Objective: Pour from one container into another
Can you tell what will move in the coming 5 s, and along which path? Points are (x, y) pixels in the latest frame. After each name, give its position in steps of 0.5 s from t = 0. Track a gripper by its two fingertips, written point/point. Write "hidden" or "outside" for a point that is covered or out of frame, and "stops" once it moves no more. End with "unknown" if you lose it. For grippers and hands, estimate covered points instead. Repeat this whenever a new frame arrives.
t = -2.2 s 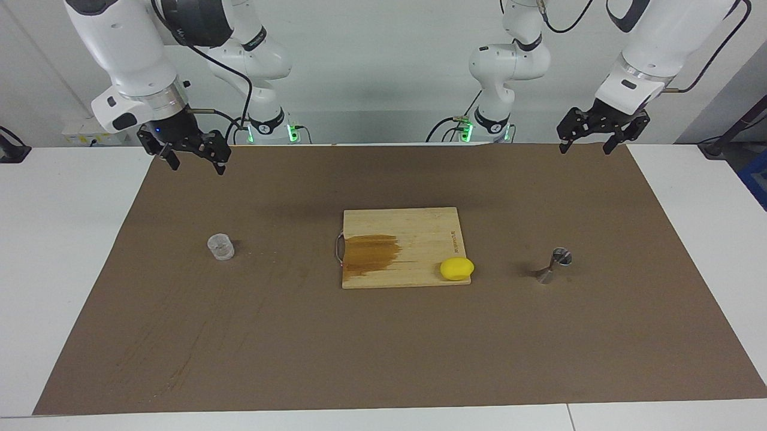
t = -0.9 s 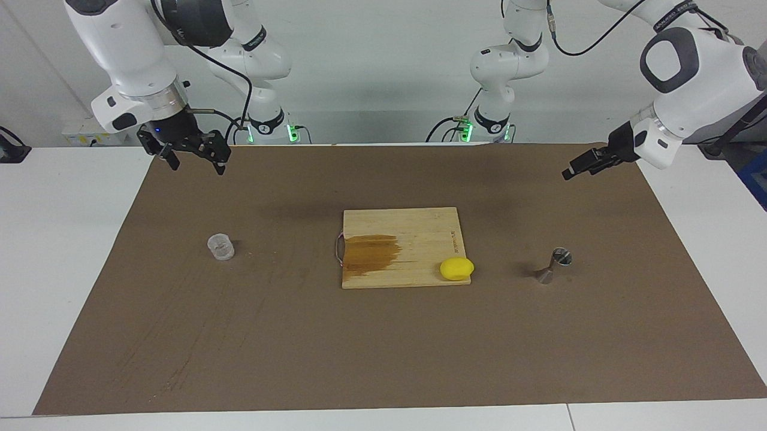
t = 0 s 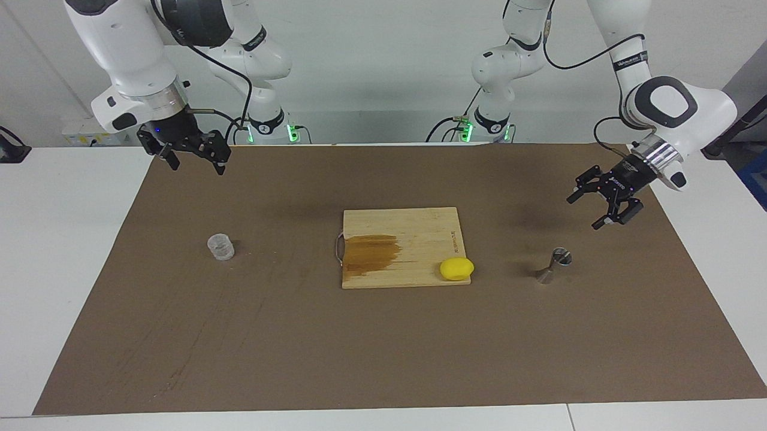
metal jigger: (554, 266) (554, 266) (554, 266) (554, 266) (554, 266) (543, 269) (502, 265) (424, 246) (376, 228) (369, 228) (367, 228)
robot's left gripper: (595, 227)/(571, 203) (597, 242)/(564, 220) (581, 258)/(550, 238) (576, 264)/(544, 245) (569, 264)/(549, 252) (571, 266)/(552, 255) (522, 266)/(505, 252) (425, 242)/(412, 226) (379, 224)/(368, 209) (374, 228)/(363, 213) (369, 229)/(359, 215)
robot's right gripper: (178, 166)/(220, 171) (178, 166)/(220, 171) (178, 166)/(221, 170) (179, 168)/(219, 176) (192, 172)/(214, 193) (207, 192)/(207, 223) (205, 220)/(196, 252) (209, 234)/(201, 264) (221, 235)/(213, 265) stops

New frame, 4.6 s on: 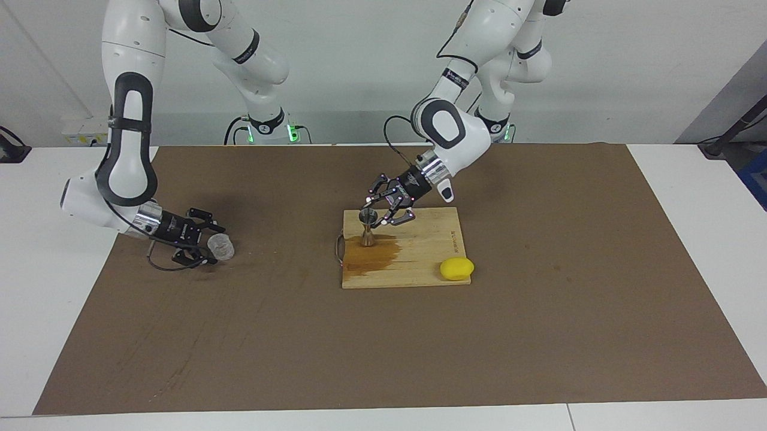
small clear cup: (221, 247) (221, 247) (221, 247) (221, 247) (221, 247) (235, 243) (266, 238) (300, 236) (314, 233) (323, 230) (336, 225)
robot's left gripper: (372, 227)/(362, 213) (369, 230)/(359, 215) (375, 232)/(359, 209) (390, 222)/(367, 197) (481, 247)/(450, 231) (585, 260)/(552, 252) (560, 256)/(565, 235) (548, 225)/(582, 217) (560, 179)/(599, 179) (577, 163)/(615, 162) (577, 158)/(615, 157)
robot's right gripper: (223, 233)/(216, 262) (222, 236)/(213, 265) (224, 239)/(214, 267) (228, 241)/(218, 264) (227, 245)/(221, 260) (239, 242)/(233, 258) (271, 237)/(267, 252) (307, 235)/(304, 251) (314, 233)/(311, 249) (322, 230)/(320, 246) (331, 228)/(331, 244)

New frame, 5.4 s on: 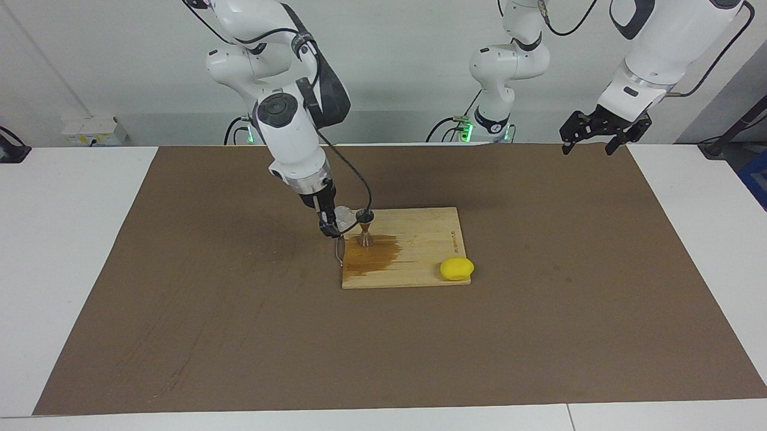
small clear cup: (343, 219) (343, 218) (343, 217) (344, 215) (346, 212) (350, 210) (352, 210) (349, 213) (332, 220) (295, 231) (257, 238)
robot's right gripper: (335, 220)/(337, 236) (338, 216)/(342, 230) (341, 215)/(346, 228) (340, 213)/(348, 226) (341, 212)/(350, 224) (345, 209)/(353, 222) (348, 208)/(355, 221) (346, 211)/(348, 226) (329, 220)/(327, 237) (301, 229)/(295, 246) (259, 236)/(253, 253)

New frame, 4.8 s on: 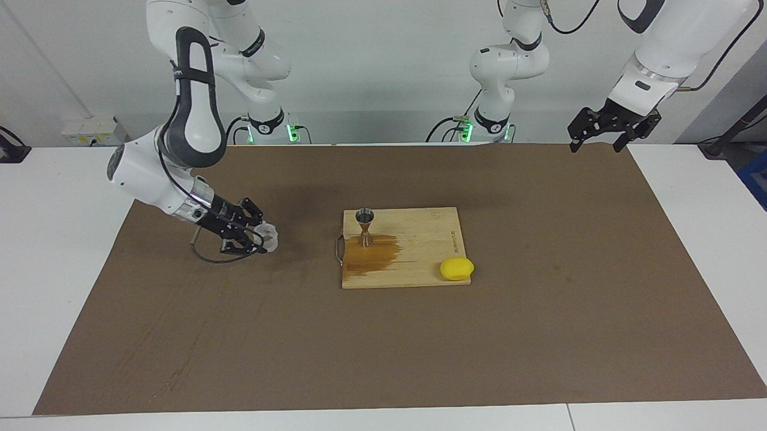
small clear cup: (266, 237) (239, 241) (227, 242) stops
robot's right gripper: (271, 234)/(265, 251) (245, 238)/(241, 254) (231, 240)/(227, 255) (229, 238)/(224, 256) (212, 232)/(204, 259) (194, 219)/(194, 243) (228, 214)/(245, 232) (203, 199)/(238, 207) (158, 170)/(199, 177) (153, 159)/(196, 164) (155, 164)/(199, 166)

